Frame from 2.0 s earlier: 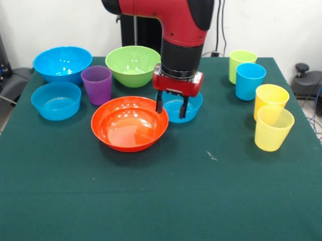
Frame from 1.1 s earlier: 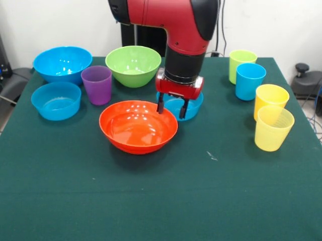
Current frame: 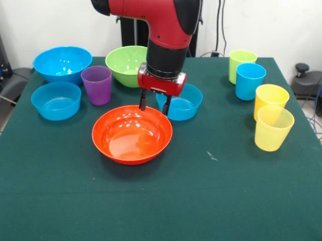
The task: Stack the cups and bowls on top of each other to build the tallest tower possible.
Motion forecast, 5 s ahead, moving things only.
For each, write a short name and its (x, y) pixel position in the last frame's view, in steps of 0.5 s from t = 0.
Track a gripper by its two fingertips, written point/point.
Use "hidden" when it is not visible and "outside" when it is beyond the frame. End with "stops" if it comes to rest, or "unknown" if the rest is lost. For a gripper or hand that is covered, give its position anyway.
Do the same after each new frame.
orange bowl: (132, 135) (132, 134) (134, 125) (133, 118) (126, 112) (125, 112) (118, 113) (111, 103) (112, 83) (124, 75) (133, 74)
gripper: (161, 116)/(145, 111) (164, 117)/(148, 113) (167, 122)/(151, 118) (165, 123)/(155, 120) (159, 120)/(156, 119) (159, 120)/(156, 119) (154, 115)/(153, 115) (143, 95)/(143, 95) (147, 71)/(147, 71) (160, 63)/(160, 63) (171, 62)/(171, 62)

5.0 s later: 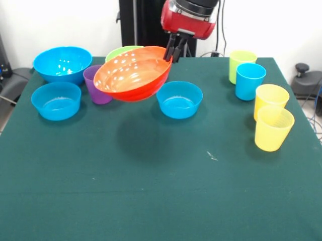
orange bowl: (133, 74) (139, 68) (138, 67) (130, 68) (127, 66) (129, 62) (135, 58) (140, 59) (151, 62) (162, 61) (171, 59)
gripper: (171, 62)/(171, 62) (176, 57)/(176, 57) (174, 58)/(174, 58) (162, 60)/(162, 60) (156, 59)/(156, 59) (163, 54)/(163, 54) (172, 50)/(172, 50) (176, 50)/(176, 50) (185, 53)/(185, 53) (197, 53)/(197, 53) (206, 51)/(206, 51)

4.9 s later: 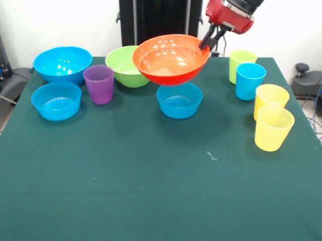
orange bowl: (171, 60) (173, 58) (175, 59) (175, 61) (172, 63) (169, 64) (171, 65) (176, 69) (177, 74) (174, 77) (171, 79)
gripper: (204, 52)/(204, 52) (206, 50)/(206, 50) (210, 51)/(210, 51) (212, 51)/(212, 51) (208, 54)/(208, 54) (204, 57)/(204, 57) (206, 57)/(206, 57) (212, 60)/(212, 60) (213, 66)/(213, 66) (209, 70)/(209, 70) (203, 72)/(203, 72)

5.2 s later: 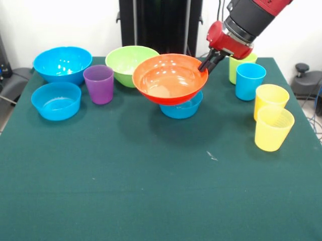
orange bowl: (170, 79) (177, 80) (183, 80) (182, 79) (181, 78) (181, 78) (181, 78) (181, 78) (181, 78) (181, 85) (181, 88)
gripper: (204, 73)/(204, 73) (211, 74)/(211, 74) (216, 74)/(216, 74) (215, 73)/(215, 73) (214, 73)/(214, 73) (215, 72)/(215, 72) (214, 72)/(214, 72) (214, 72)/(214, 72) (214, 72)/(214, 72) (216, 73)/(213, 71) (221, 75)/(208, 69)

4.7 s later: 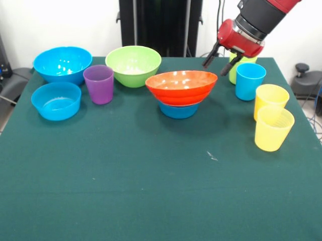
gripper: (219, 75)/(209, 70) (221, 75)/(208, 69) (221, 75)/(208, 69) (219, 75)/(206, 69) (219, 77)/(205, 71) (218, 80)/(204, 74) (218, 88)/(203, 82) (219, 90)/(203, 85) (221, 90)/(206, 85) (222, 91)/(207, 86) (214, 94)/(200, 89)

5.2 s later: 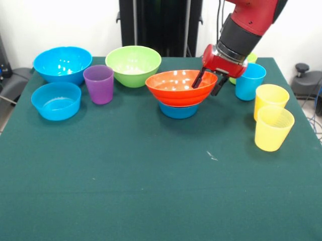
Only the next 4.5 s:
orange bowl: (181, 87) (181, 87) (181, 87) (181, 87) (180, 87) (179, 87) (177, 86) (174, 85) (170, 82) (166, 79)
small translucent blue bowl: (180, 100) (180, 100) (180, 100) (180, 100) (179, 100) (178, 100) (175, 99) (172, 98) (170, 98) (169, 98)
gripper: (211, 95)/(197, 90) (213, 95)/(200, 90) (214, 95)/(201, 90) (206, 92)/(206, 92) (206, 92)/(206, 92) (205, 91)/(205, 91) (200, 90)/(200, 90) (197, 88)/(197, 88) (191, 86)/(191, 86) (189, 83)/(189, 83)

